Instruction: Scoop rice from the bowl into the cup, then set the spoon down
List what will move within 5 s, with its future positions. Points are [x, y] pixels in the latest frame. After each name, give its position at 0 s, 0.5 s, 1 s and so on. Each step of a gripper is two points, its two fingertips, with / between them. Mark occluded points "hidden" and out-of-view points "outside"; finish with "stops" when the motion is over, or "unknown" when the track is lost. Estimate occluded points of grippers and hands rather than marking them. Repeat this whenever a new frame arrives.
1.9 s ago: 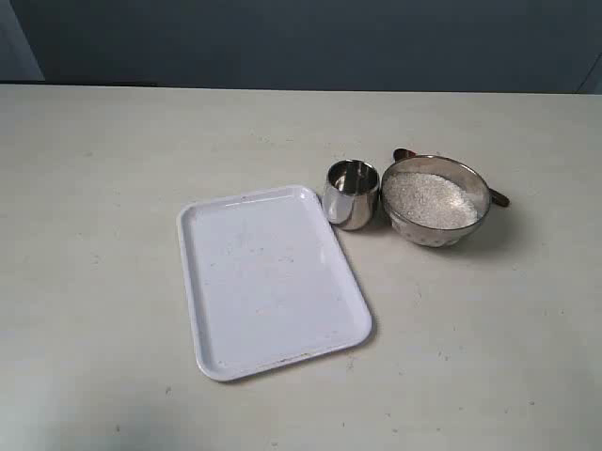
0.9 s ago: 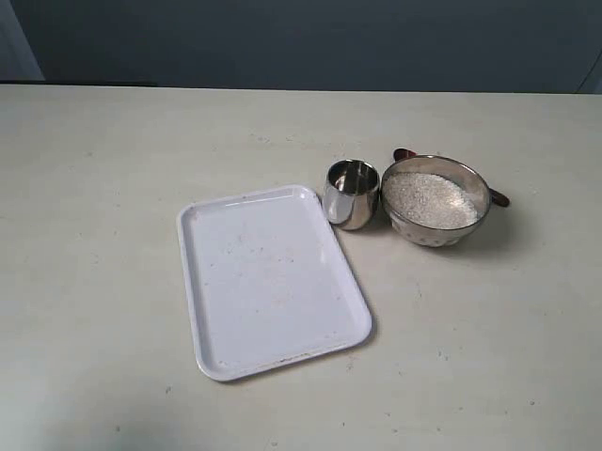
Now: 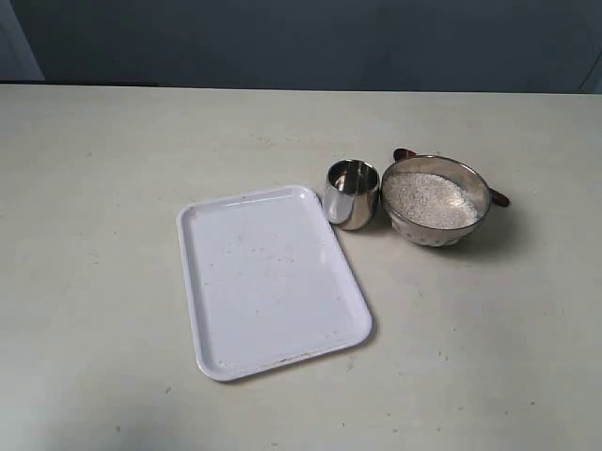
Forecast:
reddish-brown wooden spoon: [448, 175] [448, 175] [448, 175] [448, 175] [448, 175] [452, 168] [476, 135] [533, 16] [513, 100] [506, 145] [498, 174]
robot's right gripper: outside [578, 43]/[587, 42] [513, 122]/[534, 114] [478, 191]/[496, 177] [475, 192]/[493, 178] [476, 204]/[484, 198] [509, 162]/[517, 156] [573, 55]/[583, 45] [563, 142]/[572, 128] [560, 194]/[569, 179] [546, 210]/[554, 195]

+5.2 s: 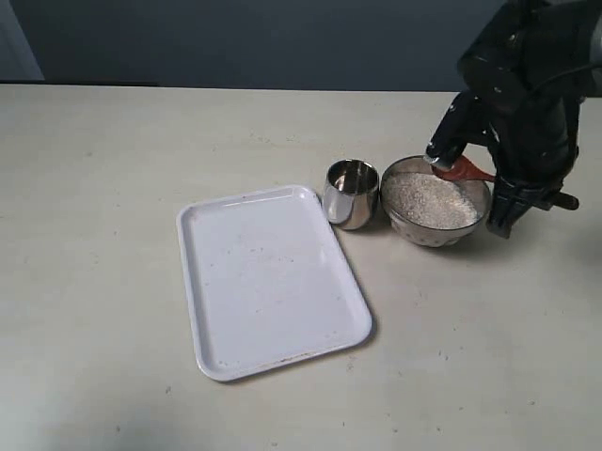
reddish-brown wooden spoon: [495, 180] [479, 193] [464, 205] [452, 210] [448, 214] [449, 220] [451, 223] [450, 221] [449, 220] [448, 221] [448, 214]
robot's right gripper: [541, 208]/[549, 193] [518, 217]/[523, 201] [507, 230]/[511, 214] [491, 237]/[498, 222] [486, 248]/[494, 234] [492, 259]/[502, 247] [493, 260]/[503, 248] [491, 258]/[502, 246] [489, 258]/[501, 247] [480, 267]/[493, 258] [484, 257]/[496, 248]

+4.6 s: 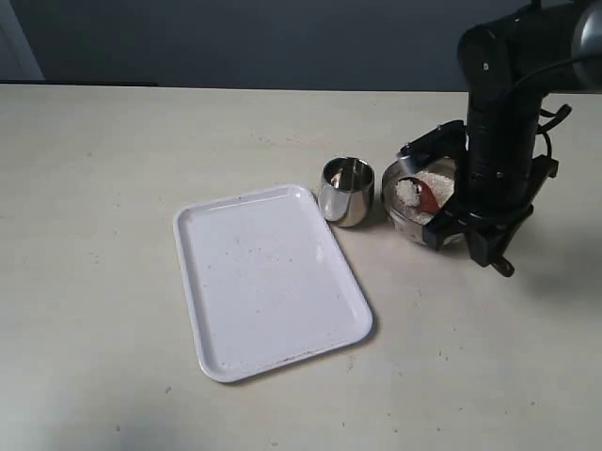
reddish-brown wooden spoon: [448, 222] [449, 212] [449, 203] [436, 196] [414, 190] [393, 188] [388, 193] [386, 189] [384, 185] [384, 181] [389, 177]
robot's right gripper: [481, 266]/[494, 257] [484, 257]/[497, 248] [478, 251]/[492, 245] [467, 249]/[481, 244] [450, 201]/[464, 197] [411, 231]/[424, 227] [411, 241]/[423, 236] [417, 237]/[428, 229] [419, 226]/[430, 217] [421, 218]/[431, 207] [428, 215]/[437, 204]

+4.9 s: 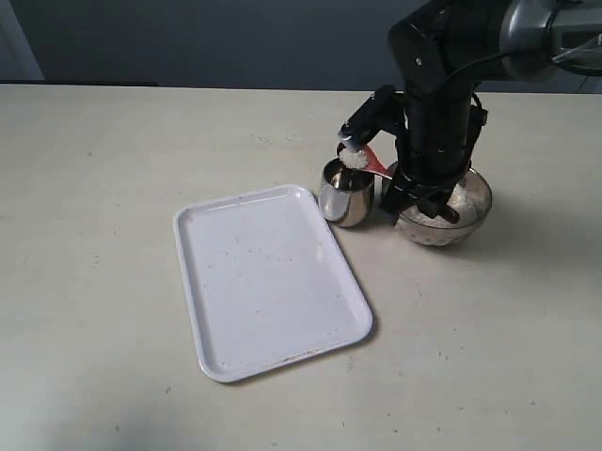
reddish-brown wooden spoon: [389, 178] [389, 177] [390, 175] [392, 170] [395, 168] [397, 162] [397, 156] [396, 155] [400, 163] [399, 169] [371, 168]
robot's right gripper: [428, 215]/[437, 204] [421, 215]/[430, 202] [430, 211]/[439, 198] [435, 206]/[443, 193] [439, 199]/[447, 184] [439, 195]/[447, 180] [447, 188]/[454, 173] [437, 180]/[444, 164] [448, 192]/[456, 177] [450, 192]/[458, 176] [439, 185]/[448, 169]

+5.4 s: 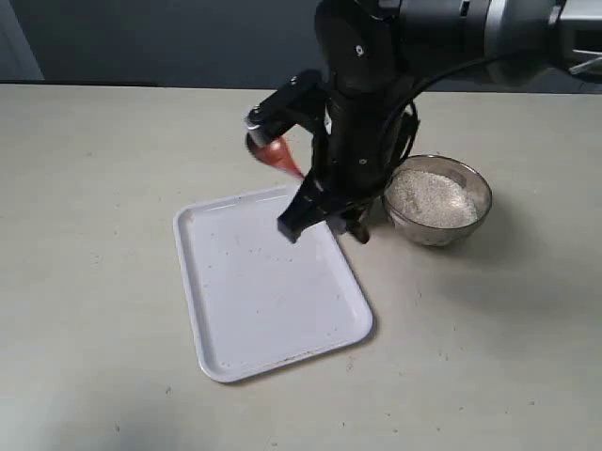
reddish-brown wooden spoon: [300, 179] [263, 242] [262, 250] [265, 259] stops
robot's right gripper: [335, 229]/[348, 217] [289, 289]/[301, 279] [286, 293]/[298, 283] [290, 276]/[299, 269] [412, 5]/[412, 5] outside outside outside stops

